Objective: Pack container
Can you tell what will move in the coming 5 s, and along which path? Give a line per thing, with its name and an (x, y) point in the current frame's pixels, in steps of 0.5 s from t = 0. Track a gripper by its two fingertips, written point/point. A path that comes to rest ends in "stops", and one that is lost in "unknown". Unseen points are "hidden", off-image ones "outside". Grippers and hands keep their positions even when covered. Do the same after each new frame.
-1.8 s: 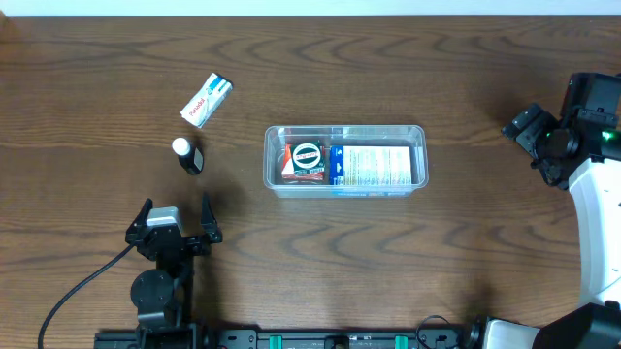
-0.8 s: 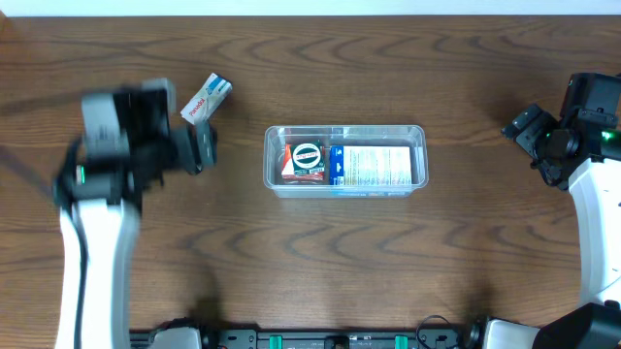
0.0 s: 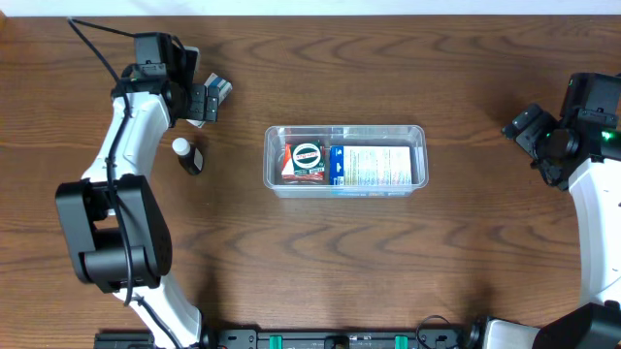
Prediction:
white Panadol box: (207, 100) (207, 100) (208, 101) (211, 102) (213, 102) (214, 101) (216, 100) (221, 76) hidden hidden (384, 178)
robot's left gripper: (168, 99)/(212, 103) (181, 101)/(222, 108) (186, 102)/(225, 110) (193, 104)/(219, 110) (200, 107)/(223, 112) (201, 107)/(223, 113) (203, 109)/(218, 112) (210, 73)/(227, 78) (311, 114)/(322, 130) (359, 160)/(363, 177) (375, 153)/(378, 177)

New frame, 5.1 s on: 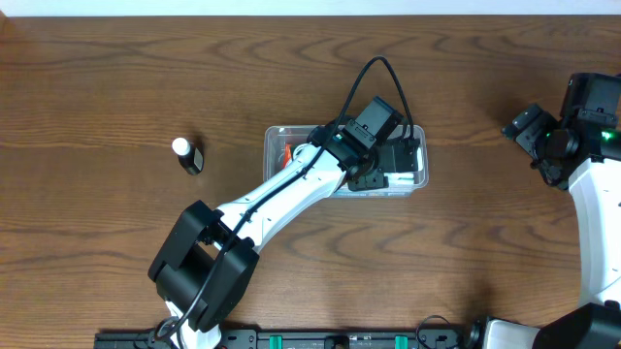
small dark bottle with white cap: (188, 156) (188, 156) hidden (188, 156) (188, 156) (188, 156) (192, 156) (193, 154) (258, 156) (280, 164) (289, 174)
robot's left gripper: (375, 152)/(379, 179) (362, 129)/(375, 173) (257, 100)/(306, 125) (188, 112)/(239, 112) (144, 145)/(191, 129) (172, 154)/(199, 144) (181, 151)/(191, 147) (177, 150)/(189, 146) (243, 138)/(255, 139) (285, 141)/(294, 149) (283, 153)/(289, 163)

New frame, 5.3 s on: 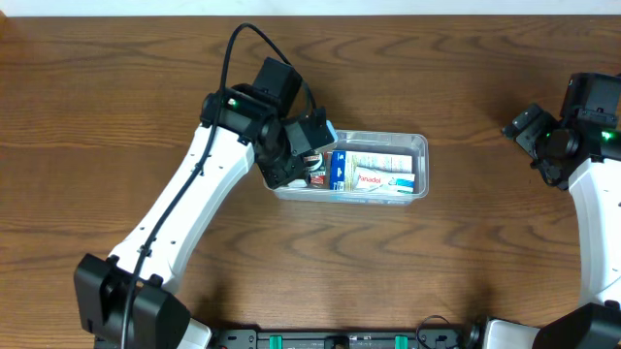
small dark bottle with white cap: (294, 179) (301, 185) (307, 187) hidden hidden hidden hidden hidden hidden hidden hidden
robot's left gripper: (290, 162)/(296, 173) (298, 171)/(302, 182) (304, 173)/(308, 184) (304, 174)/(308, 185) (304, 176)/(308, 186) (304, 181)/(308, 191) (304, 182)/(308, 191) (303, 178)/(310, 193) (303, 176)/(311, 194) stops

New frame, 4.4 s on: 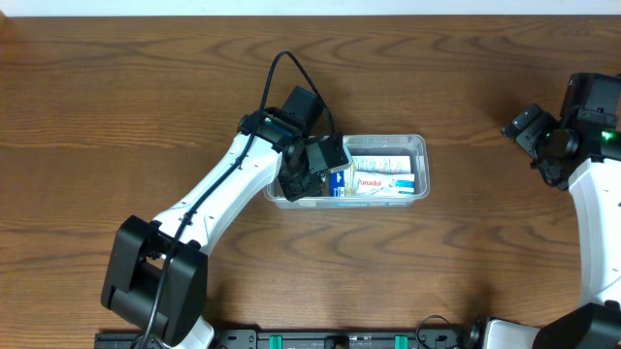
robot's left gripper: (304, 174)/(312, 193) (303, 171)/(313, 194) (302, 172)/(314, 193) (301, 171)/(319, 188) (304, 163)/(326, 177) (298, 112)/(343, 135) (218, 126)/(282, 158) (139, 235)/(206, 264) (122, 212)/(190, 211) (150, 177)/(208, 179) (148, 194)/(203, 192)

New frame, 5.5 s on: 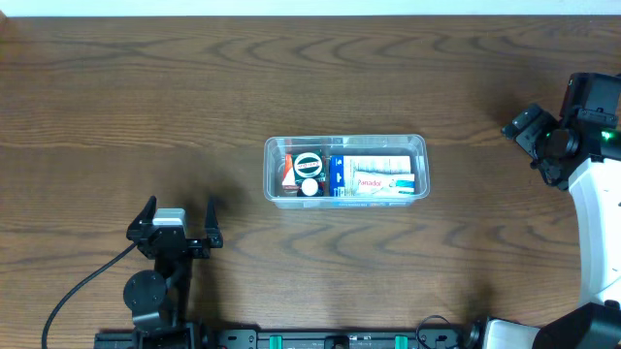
robot's right gripper: (517, 128)/(554, 165) (517, 128)/(554, 165) (517, 128)/(554, 164) (517, 128)/(554, 164) (517, 128)/(554, 164) (517, 128)/(554, 164) (518, 129)/(555, 165) (510, 130)/(561, 146) (452, 180)/(506, 174) (446, 192)/(498, 186) (446, 198)/(498, 192)

